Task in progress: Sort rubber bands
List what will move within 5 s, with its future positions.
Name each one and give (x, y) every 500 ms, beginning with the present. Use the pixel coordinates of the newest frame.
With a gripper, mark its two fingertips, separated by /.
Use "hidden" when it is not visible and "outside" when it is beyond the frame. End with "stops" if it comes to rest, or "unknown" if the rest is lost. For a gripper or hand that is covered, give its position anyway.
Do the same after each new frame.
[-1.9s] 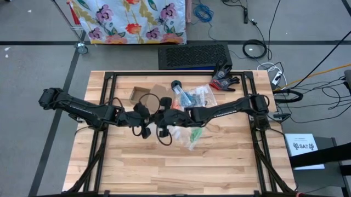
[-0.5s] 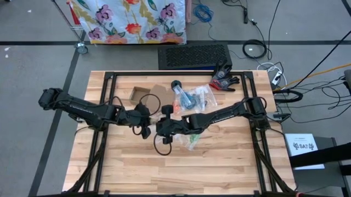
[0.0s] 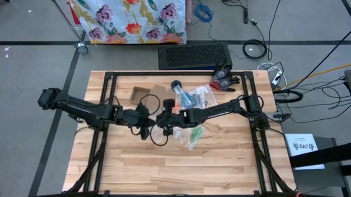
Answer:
open brown cardboard box: (152, 99) (152, 99) (152, 98) (152, 98) (152, 98) (152, 98) (152, 98) (152, 98) (153, 100) (155, 104) (156, 105)
robot's left gripper: (157, 123)/(157, 123) (158, 123)/(158, 123) (156, 120)/(156, 120) (157, 122)/(157, 122) (155, 122)/(155, 122) (158, 127)/(158, 127) (151, 126)/(151, 126) (150, 125)/(150, 125) (152, 123)/(152, 123) (151, 122)/(151, 122) (148, 123)/(148, 123)
robot's right gripper: (159, 115)/(159, 115) (153, 116)/(153, 116) (161, 136)/(161, 136) (157, 119)/(157, 119) (162, 112)/(162, 112) (164, 121)/(164, 121) (155, 122)/(155, 122) (150, 122)/(150, 122) (151, 120)/(151, 120) (162, 128)/(162, 128) (154, 126)/(154, 126)

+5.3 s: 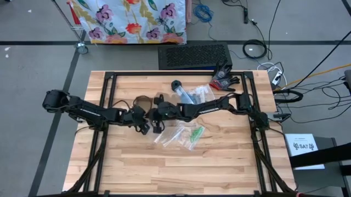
clear zip bag: (166, 131) (166, 130) (166, 130) (166, 130) (166, 130) (166, 129) (166, 129) (166, 131) (167, 136) (169, 138) (170, 134)
robot's left gripper: (148, 122)/(148, 122) (149, 125)/(149, 125) (150, 124)/(150, 124) (151, 123)/(151, 123) (149, 123)/(149, 123) (150, 120)/(150, 120) (150, 120)/(150, 120) (152, 119)/(152, 119) (153, 120)/(153, 120) (153, 123)/(153, 123) (157, 122)/(157, 122)
robot's right gripper: (145, 114)/(145, 114) (149, 111)/(149, 111) (150, 109)/(150, 109) (145, 108)/(145, 108) (146, 112)/(146, 112) (147, 108)/(147, 108) (148, 111)/(148, 111) (153, 114)/(153, 114) (152, 126)/(152, 126) (150, 133)/(150, 133) (165, 135)/(165, 135)

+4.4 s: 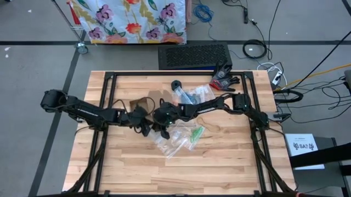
clear zip bag: (168, 139) (170, 135) (171, 131) stops
robot's left gripper: (153, 122)/(153, 122) (158, 122)/(158, 122) (158, 125)/(158, 125) (161, 122)/(161, 122) (163, 125)/(163, 125) (163, 124)/(163, 124) (162, 125)/(162, 125) (160, 124)/(160, 124) (160, 126)/(160, 126) (162, 127)/(162, 127) (161, 119)/(161, 119)
robot's right gripper: (150, 132)/(150, 132) (163, 138)/(163, 138) (165, 122)/(165, 122) (160, 125)/(160, 125) (167, 124)/(167, 124) (158, 123)/(158, 123) (164, 117)/(164, 117) (164, 119)/(165, 114) (166, 126)/(165, 121) (168, 127)/(167, 124) (166, 131)/(166, 131)

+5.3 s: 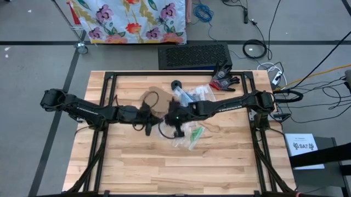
tan rubber band: (211, 126) (211, 126) (211, 126) (211, 126) (211, 126) (211, 126) (211, 126) (211, 126) hidden (165, 107) (154, 112)
robot's left gripper: (163, 120)/(163, 120) (162, 117)/(162, 117) (161, 115)/(161, 115) (160, 117)/(160, 117) (160, 118)/(160, 118) (160, 118)/(160, 118) (160, 117)/(160, 117) (160, 117)/(160, 117) (159, 113)/(159, 113) stops
robot's right gripper: (166, 127)/(166, 127) (168, 126)/(168, 126) (167, 129)/(167, 128) (169, 119)/(168, 113) (199, 114)/(200, 111) (203, 117)/(206, 113) (200, 123)/(204, 116) (200, 119)/(200, 119) (181, 114)/(181, 114) (167, 107)/(167, 107) (152, 111)/(152, 111)

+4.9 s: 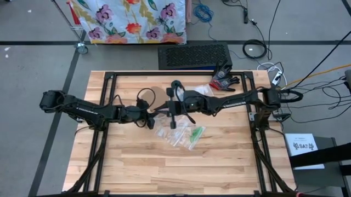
robot's right gripper: (154, 110)/(154, 110) (150, 110)/(150, 110) (152, 106)/(152, 106) (160, 111)/(160, 111) (164, 108)/(164, 108) (161, 118)/(161, 115) (169, 111)/(169, 105) (169, 118)/(169, 112) (168, 118)/(168, 113) (169, 118)/(169, 118) (178, 110)/(178, 110)

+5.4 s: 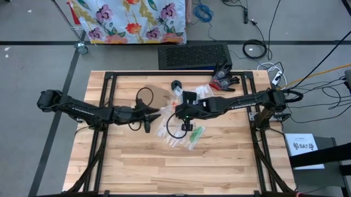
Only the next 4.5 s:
clear zip bag: (173, 126) (172, 126) (172, 127) (172, 129) (172, 130) (172, 131) (172, 131) (171, 132) stops
tan rubber band: (169, 121) (167, 121) (166, 123) (166, 123) (167, 124) (166, 126) (166, 126) (164, 129) stops
robot's left gripper: (160, 111)/(161, 115) (159, 109)/(160, 114) (159, 111)/(161, 116) (161, 114)/(161, 116) (160, 118)/(160, 118) (159, 120)/(159, 120) (159, 122)/(159, 122) (158, 124)/(158, 124) stops
robot's right gripper: (180, 110)/(180, 110) (177, 112)/(177, 112) (176, 115)/(176, 115) (174, 115)/(174, 115) (180, 116)/(180, 114) (191, 123)/(192, 118) (187, 122)/(188, 117) (163, 123)/(163, 118) (156, 124)/(156, 119) (156, 123)/(156, 120)

